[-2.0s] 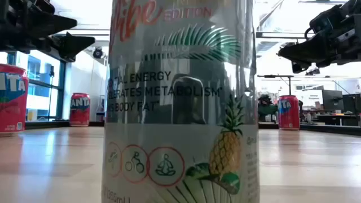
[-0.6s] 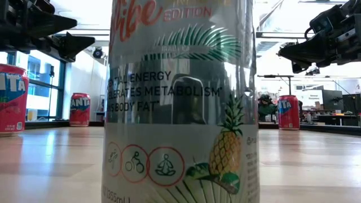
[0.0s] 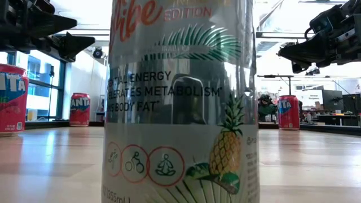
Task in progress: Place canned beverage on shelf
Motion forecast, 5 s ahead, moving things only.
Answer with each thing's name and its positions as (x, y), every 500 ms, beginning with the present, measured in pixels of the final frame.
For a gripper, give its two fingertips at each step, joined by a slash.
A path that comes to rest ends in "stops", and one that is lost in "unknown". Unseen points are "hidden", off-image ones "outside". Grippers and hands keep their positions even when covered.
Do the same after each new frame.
robot's left gripper: (97, 41)/(81, 26) (97, 41)/(81, 26) (99, 53)/(93, 40) (99, 56)/(97, 46) stops
robot's right gripper: (279, 54)/(279, 54) (279, 54)/(278, 54) (277, 50)/(277, 50) (273, 13)/(273, 14) (258, 4)/(256, 8) (255, 9)/(244, 24) (230, 24)/(226, 39) (203, 27)/(202, 40) (189, 32)/(192, 50) (196, 26)/(195, 46) (195, 22)/(196, 43)

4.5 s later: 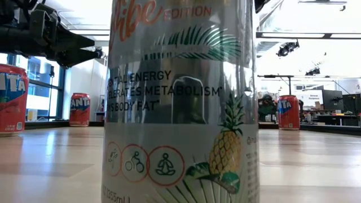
robot's right gripper: (196, 26)/(195, 46) (195, 22)/(196, 43) (192, 33)/(192, 50) (187, 52)/(190, 65) (188, 58)/(191, 70) (186, 61)/(189, 70) (186, 58)/(188, 68) (182, 10)/(181, 23) outside/(185, 2) (192, 10)/(193, 16) (183, 7)/(184, 13)

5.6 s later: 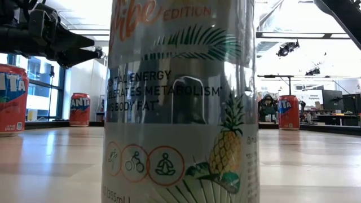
robot's right gripper: (186, 33)/(186, 38) (182, 43)/(182, 48) (181, 50)/(182, 54) (182, 50)/(183, 55) (181, 49)/(182, 54) (182, 48)/(184, 52) (181, 49)/(184, 54) (177, 48)/(181, 53) (178, 48)/(180, 52) (184, 45)/(185, 50) (186, 49)/(187, 54)

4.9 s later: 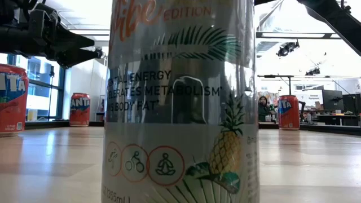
robot's right gripper: (185, 48)/(186, 53) (183, 47)/(184, 52) (184, 48)/(185, 53) (183, 48)/(185, 53) (183, 47)/(185, 53) (182, 45)/(183, 51) (181, 40)/(182, 44) (189, 11)/(189, 20) outside outside outside

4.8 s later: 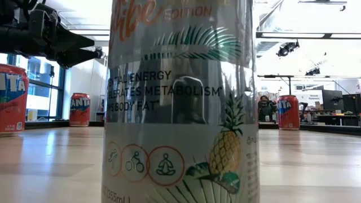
silver Celsius can with pineapple print: (181, 101) (181, 101) (181, 101) (181, 101) (172, 101) (153, 100) (152, 100) (162, 100) (158, 100) (156, 100) (159, 99)

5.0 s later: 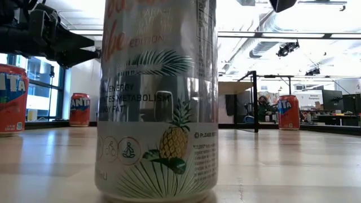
silver Celsius can with pineapple print: (159, 99) (154, 58) (150, 18) (165, 3) (182, 18) (186, 38) (187, 48) (188, 54) (187, 57) stops
robot's right gripper: outside outside outside outside outside/(184, 2) (186, 19)/(182, 29) (186, 27)/(182, 35) (184, 35)/(180, 43) stops

